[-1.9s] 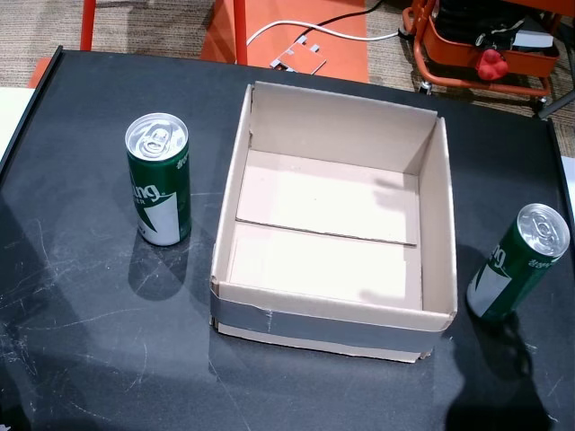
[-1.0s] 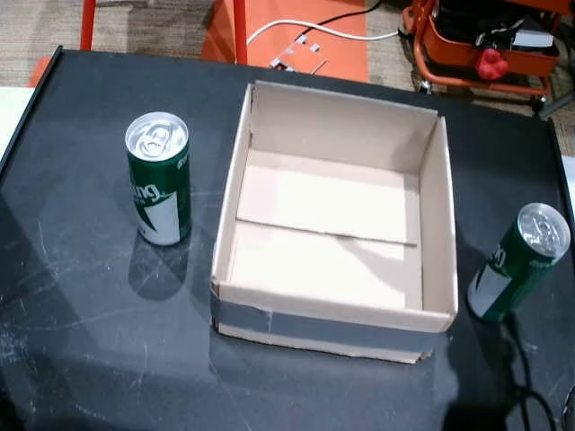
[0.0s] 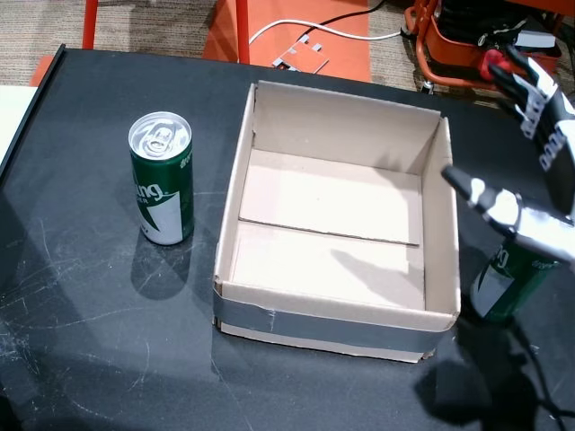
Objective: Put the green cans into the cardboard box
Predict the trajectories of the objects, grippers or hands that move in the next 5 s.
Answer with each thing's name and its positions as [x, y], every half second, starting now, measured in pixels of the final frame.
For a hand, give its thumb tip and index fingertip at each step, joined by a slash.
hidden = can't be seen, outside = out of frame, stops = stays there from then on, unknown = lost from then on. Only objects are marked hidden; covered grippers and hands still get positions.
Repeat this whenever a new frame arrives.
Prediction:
green soda can: [517, 263] [517, 263] [517, 263] [517, 263] [517, 263] [517, 263] [517, 263] [532, 261] [547, 259] [559, 255] [567, 130]
right robot hand: [446, 171]/[508, 49] [503, 185]/[545, 37] [499, 226]/[548, 93] [496, 266]/[550, 150] [493, 285]/[550, 185] [492, 271]/[546, 186] [496, 252]/[542, 187] [508, 250]/[553, 200] [520, 247]/[564, 214] [529, 243]/[573, 223] [540, 126]/[573, 99]

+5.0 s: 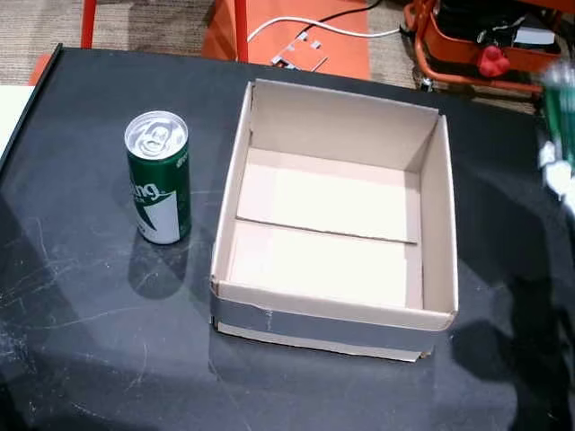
green soda can: [567, 130] [504, 37] [347, 62] [293, 154] [314, 179] [319, 209] [309, 231] stops
green soda can: [159, 180] [159, 180] [159, 180] [159, 180] [159, 180] [159, 180] [159, 180] [159, 180] [159, 180] [163, 181] [172, 183]
left robot hand: outside outside outside outside outside outside outside [67, 53]/[35, 1] [158, 146]/[121, 19] [203, 172]/[179, 49] [211, 171]/[192, 54]
right robot hand: [540, 126]/[573, 99] [455, 30]/[504, 16] [314, 95]/[359, 34] [265, 190]/[292, 119] [290, 218]/[307, 140] [309, 237]/[304, 140] [312, 223]/[287, 102] [319, 187]/[309, 54] [349, 171]/[366, 24] [372, 172]/[404, 24] [380, 179]/[413, 34]

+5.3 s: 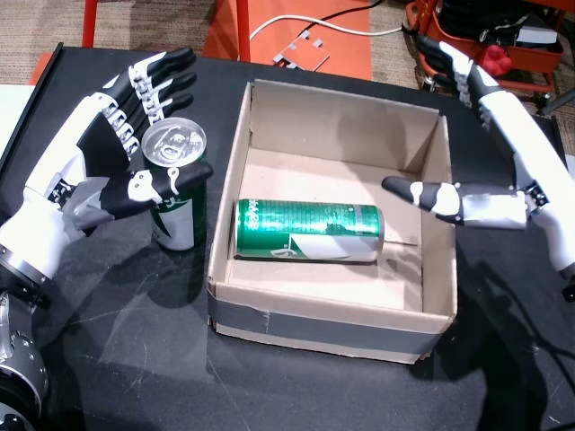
green soda can: [176, 185] [176, 185] [176, 185] [176, 185] [177, 185] [174, 189] [166, 199] [146, 194] [227, 166] [309, 138] [391, 110]
left robot hand: [210, 169]/[193, 54] [206, 173]/[184, 69] [204, 185]/[184, 91] [204, 197]/[188, 108] [205, 198]/[186, 110] [202, 190]/[175, 117] [194, 171]/[153, 135] [174, 156]/[130, 131] [257, 158]/[236, 111] [340, 160]/[342, 92] [422, 162]/[448, 72]
right robot hand: [384, 183]/[417, 40] [409, 179]/[446, 22] [432, 180]/[474, 11] [446, 184]/[494, 7] [449, 186]/[504, 3] [455, 189]/[515, 2] [466, 187]/[530, 3] [464, 183]/[528, 4] [456, 164]/[520, 3] [447, 145]/[512, 1] [438, 126]/[503, 0]

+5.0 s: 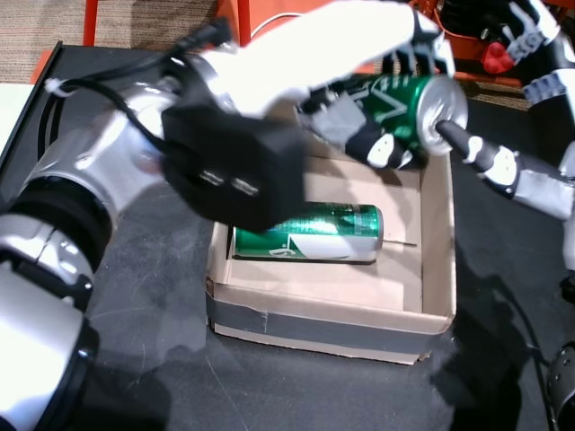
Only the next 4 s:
green soda can: [391, 110] [372, 140] [353, 170] [346, 179] [347, 174] [350, 172] [358, 171] [339, 176] [350, 174]
left robot hand: [422, 162]/[448, 72] [402, 200]/[445, 116] [381, 239]/[441, 159] [364, 223]/[426, 133] [349, 172]/[403, 59] [231, 39]/[260, 7] [70, 27]/[63, 11] outside outside
right robot hand: [438, 126]/[503, 0] [456, 126]/[520, 1] [473, 127]/[537, 2] [477, 130]/[539, 1] [471, 135]/[531, 0] [462, 125]/[516, 0] [489, 113]/[541, 4] outside outside

